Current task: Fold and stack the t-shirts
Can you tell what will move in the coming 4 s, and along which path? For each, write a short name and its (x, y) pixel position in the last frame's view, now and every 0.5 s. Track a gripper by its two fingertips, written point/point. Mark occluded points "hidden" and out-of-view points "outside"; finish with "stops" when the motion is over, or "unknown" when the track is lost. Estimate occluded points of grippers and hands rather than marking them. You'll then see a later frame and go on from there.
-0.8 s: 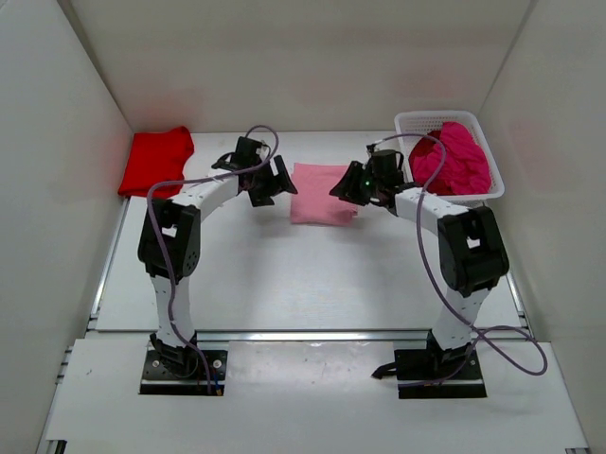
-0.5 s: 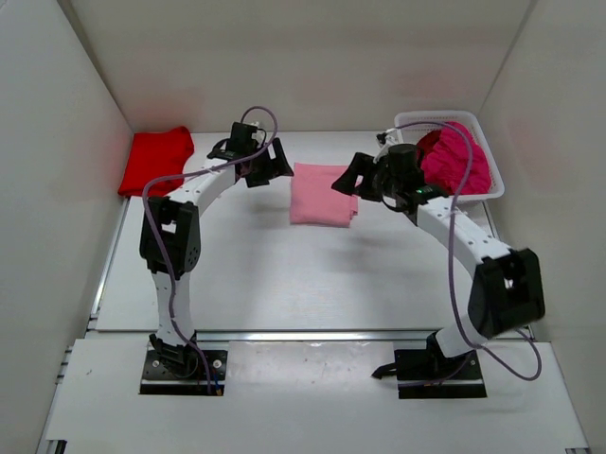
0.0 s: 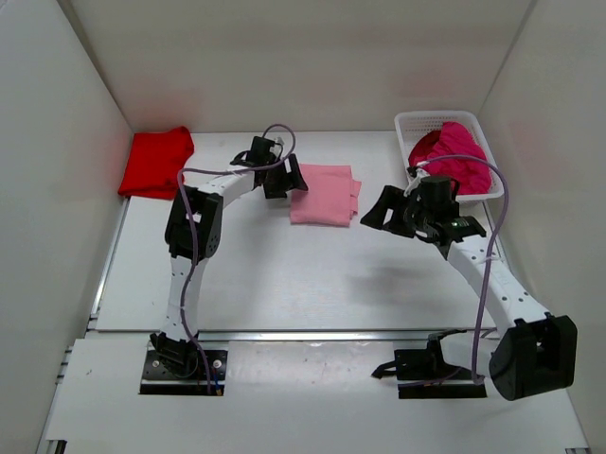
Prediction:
folded pink t-shirt: (324, 195) (331, 196) (281, 131) (188, 116) (193, 154) (170, 166) (159, 174) (162, 180) (162, 180)
robot's left gripper: (287, 196)/(306, 189) (310, 197)/(313, 195) (278, 118)/(279, 118) (180, 104)/(180, 103) (182, 153)/(182, 152) (151, 145)/(151, 144) (127, 173)/(133, 149) (140, 195)/(144, 169) (132, 195)/(140, 167)
robot's right gripper: (363, 220)/(383, 226) (372, 222)/(393, 228) (375, 225)/(396, 232) (371, 227)/(391, 233) (373, 237)/(394, 242) (370, 244)/(391, 248) (371, 247)/(392, 252) (370, 243)/(399, 249) (370, 245)/(399, 251)

